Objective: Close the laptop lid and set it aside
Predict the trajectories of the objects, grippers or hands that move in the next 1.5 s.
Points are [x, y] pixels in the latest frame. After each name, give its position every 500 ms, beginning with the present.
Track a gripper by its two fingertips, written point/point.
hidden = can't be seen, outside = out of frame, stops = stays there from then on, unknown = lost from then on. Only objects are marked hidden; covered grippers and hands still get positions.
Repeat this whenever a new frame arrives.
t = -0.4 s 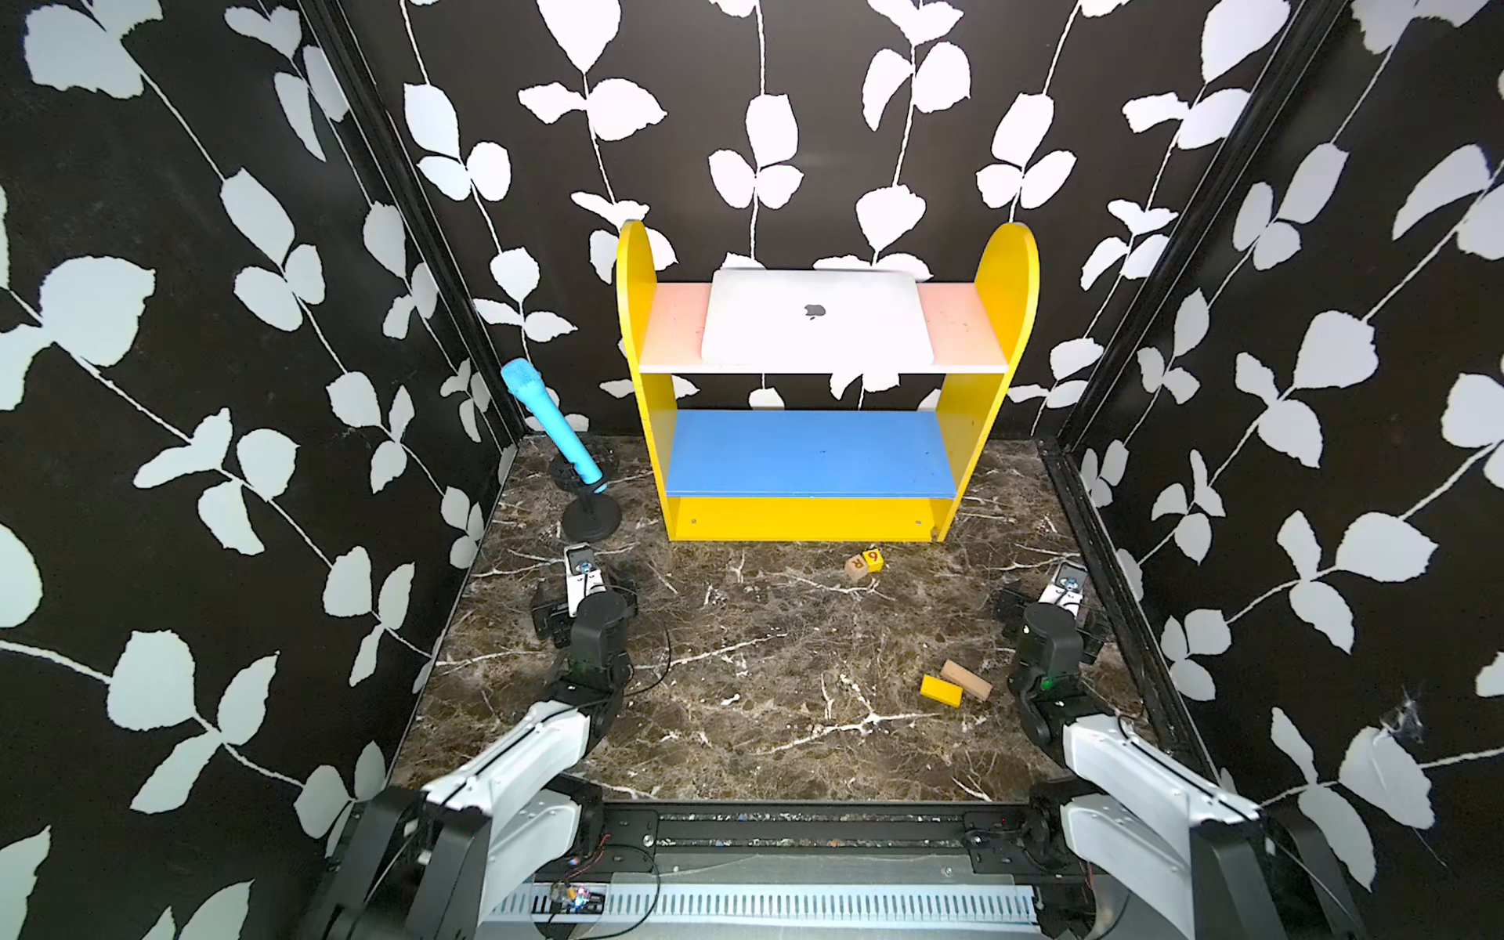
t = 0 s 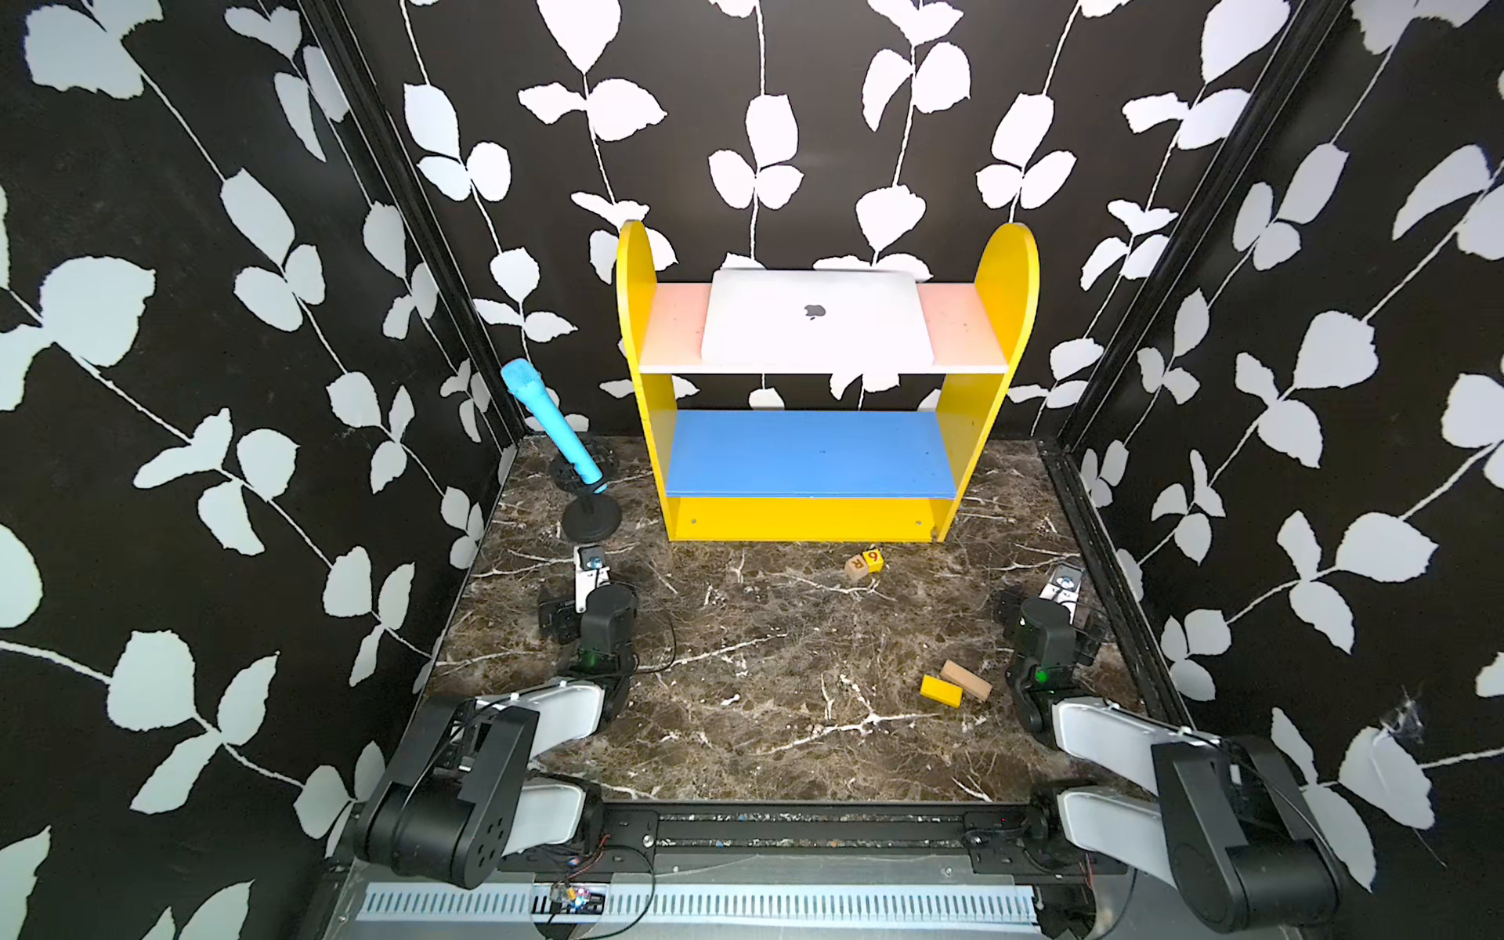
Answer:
robot's left gripper: [542, 589]/[603, 575] [537, 574]/[597, 559] [558, 557]/[617, 551] [569, 562]/[626, 559]
robot's right gripper: [1023, 575]/[1082, 601] [995, 563]/[1053, 576] [985, 545]/[1043, 556] [984, 549]/[1041, 559]

